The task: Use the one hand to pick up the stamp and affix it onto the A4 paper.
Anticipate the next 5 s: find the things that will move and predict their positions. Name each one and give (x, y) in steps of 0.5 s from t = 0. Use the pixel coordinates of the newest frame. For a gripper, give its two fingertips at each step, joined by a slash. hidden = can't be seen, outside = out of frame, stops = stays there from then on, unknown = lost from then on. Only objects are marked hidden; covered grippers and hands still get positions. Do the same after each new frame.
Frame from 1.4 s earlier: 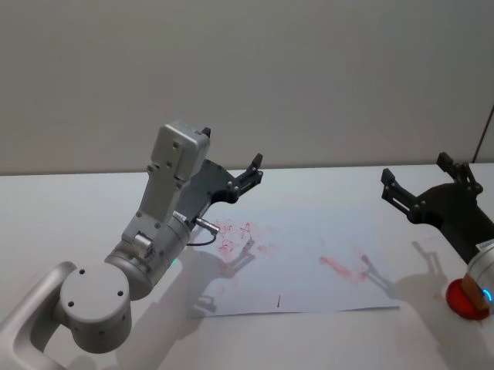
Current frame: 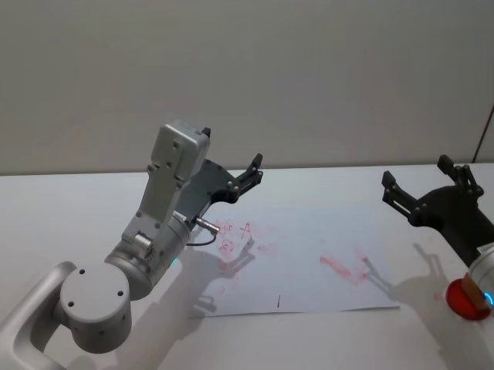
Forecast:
wooden stamp: (479, 291) (479, 291) (479, 291) (479, 291) (479, 291) (479, 291) (479, 291) (479, 291) (474, 281) (426, 239) (375, 232)
robot's right gripper: (387, 178)/(440, 162) (419, 223)/(473, 207) (449, 262)/outside (468, 282)/outside (462, 291)/outside (455, 297)/outside (460, 298)/outside (471, 296)/(486, 292) (469, 286)/(481, 282) (426, 243)/(437, 238) (368, 236)/(379, 232)

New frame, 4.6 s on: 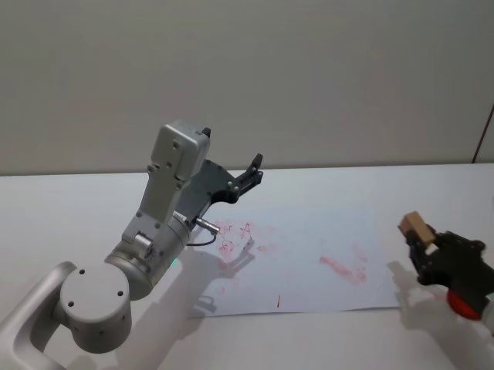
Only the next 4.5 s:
wooden stamp: (417, 230) (365, 232) (343, 241) (343, 251) (335, 231) (358, 194) (409, 200) (455, 232) (468, 259) (472, 274)
robot's right gripper: (410, 236)/(421, 232) (360, 238)/(370, 234) (338, 245)/(348, 242) (339, 257)/(348, 254) (331, 240)/(341, 238) (340, 184)/(351, 183) (404, 200)/(415, 198) (450, 237)/(462, 234) (462, 267)/(474, 263) (467, 281)/(478, 278)

